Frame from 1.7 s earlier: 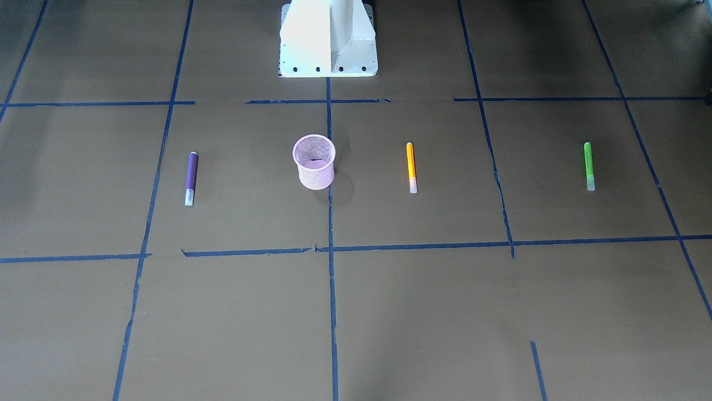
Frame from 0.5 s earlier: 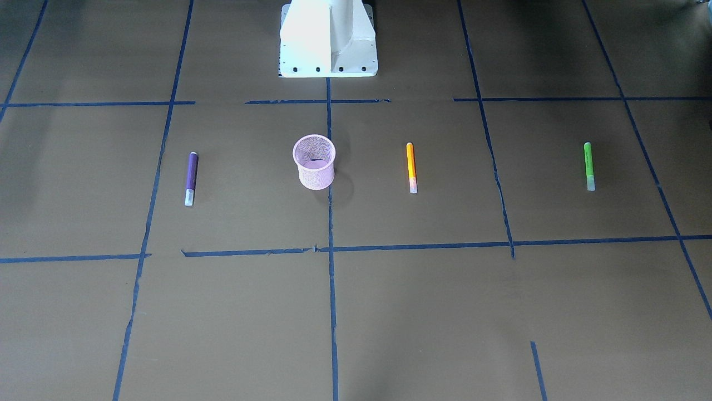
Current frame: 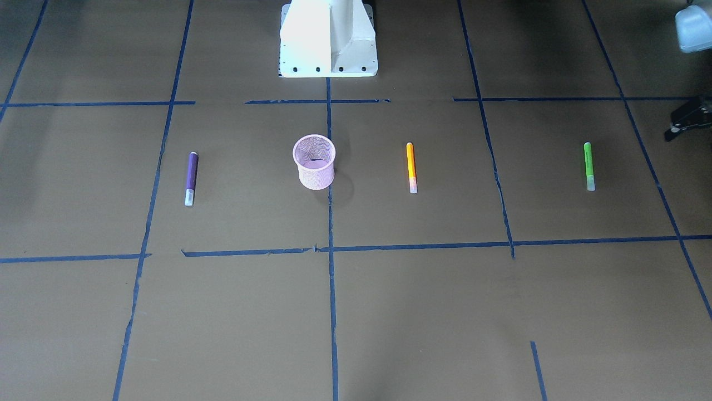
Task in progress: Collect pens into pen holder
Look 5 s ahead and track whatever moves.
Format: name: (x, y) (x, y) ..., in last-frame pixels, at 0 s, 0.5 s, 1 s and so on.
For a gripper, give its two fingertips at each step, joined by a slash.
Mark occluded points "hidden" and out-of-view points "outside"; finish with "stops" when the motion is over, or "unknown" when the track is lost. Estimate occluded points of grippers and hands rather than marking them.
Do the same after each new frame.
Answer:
green pen: (590, 166) (590, 166) (590, 166) (590, 166) (590, 166) (590, 166) (590, 167) (591, 168) (583, 166) (570, 162) (543, 152)
robot's left gripper: (708, 150)/(665, 139) (655, 174)/(617, 165) (622, 179)/(586, 171) (613, 178)/(579, 170) (608, 178)/(577, 171) (603, 177)/(574, 171) (593, 177)/(579, 173) (590, 177)/(584, 176) (593, 182)/(586, 180) (575, 176)/(568, 173) (547, 160)/(539, 158)

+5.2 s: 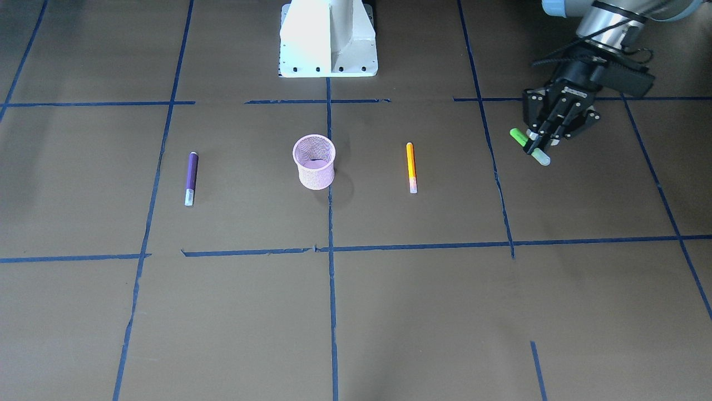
green pen: (530, 147) (465, 139) (400, 132) (357, 142) (313, 154) (314, 159) stops
robot's left gripper: (533, 157)/(525, 154) (485, 155)/(477, 153) (408, 141)/(400, 139) (347, 148)/(338, 147) (319, 159)/(311, 159) (325, 159)/(305, 158) (332, 142)/(288, 136) (344, 119)/(299, 111) (392, 122)/(350, 120) (416, 123)/(375, 120) (418, 123)/(376, 120)

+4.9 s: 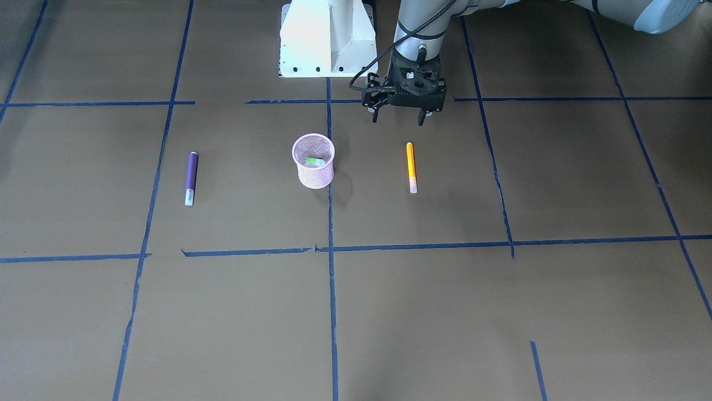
robot's right gripper: outside outside outside outside outside outside outside outside outside (8, 209)/outside (108, 203)/(100, 205)

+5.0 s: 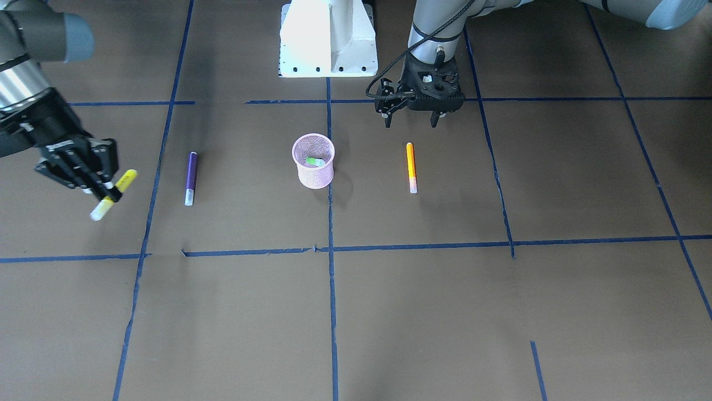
yellow pen: (113, 195) (193, 176) (273, 157) (302, 152) (304, 155) stops
robot's left gripper: (430, 125)/(389, 125) (431, 125)/(389, 125) (431, 125)/(389, 126) (430, 125)/(389, 126) (430, 125)/(389, 126) (430, 125)/(389, 125) (430, 126)/(389, 127) (429, 142)/(390, 143) (431, 165)/(394, 167) (431, 175)/(395, 177) (429, 177)/(396, 179)
robot's right gripper: (112, 203)/(104, 205) (232, 187)/(224, 189) (298, 160)/(290, 162) (309, 149)/(302, 152) (311, 150)/(301, 152) (324, 147)/(287, 156) (309, 152)/(265, 160) (269, 147)/(223, 148) (237, 148)/(190, 152) stops

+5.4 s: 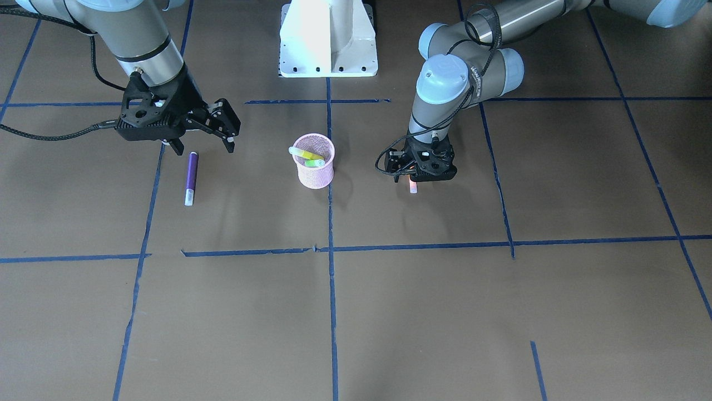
orange pen: (412, 167) (412, 167) (412, 167) (412, 167) (412, 167) (412, 167) (411, 166) (403, 161) (383, 150) (363, 138) (346, 133)
robot's left gripper: (429, 177)/(397, 178) (428, 176)/(397, 178) (427, 175)/(397, 177) (424, 176)/(399, 177) (418, 177)/(405, 178) (417, 176)/(405, 177) (414, 177)/(407, 177) (410, 174)/(404, 174) (400, 171)/(393, 170) (372, 147)/(364, 146) (343, 137)/(335, 135)

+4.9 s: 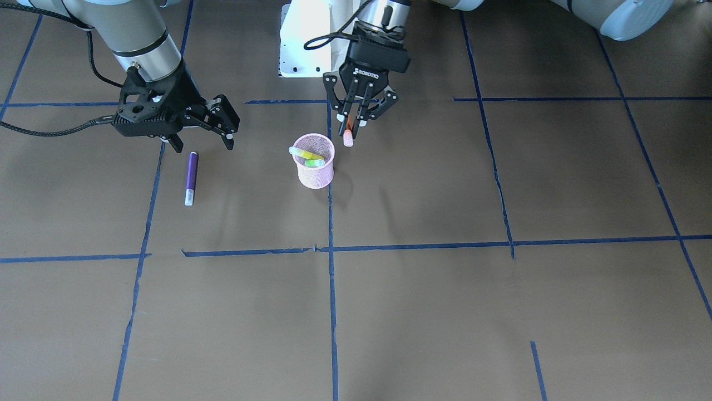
orange pen: (349, 130) (339, 138) (328, 146) (318, 152) (312, 152) stops
robot's left gripper: (350, 138)/(341, 136) (331, 149)/(323, 147) (328, 160)/(320, 158) (324, 158)/(308, 154) (330, 146)/(291, 134) (348, 121)/(305, 107) (405, 122)/(362, 114) (432, 112)/(388, 105) stops
robot's right gripper: (231, 147)/(184, 150) (231, 146)/(184, 150) (231, 147)/(183, 150) (229, 147)/(182, 150) (229, 147)/(182, 150) (229, 148)/(182, 151) (232, 153)/(186, 156) (229, 161)/(184, 163) (222, 183)/(180, 186) (216, 193)/(175, 194) (205, 191)/(166, 191)

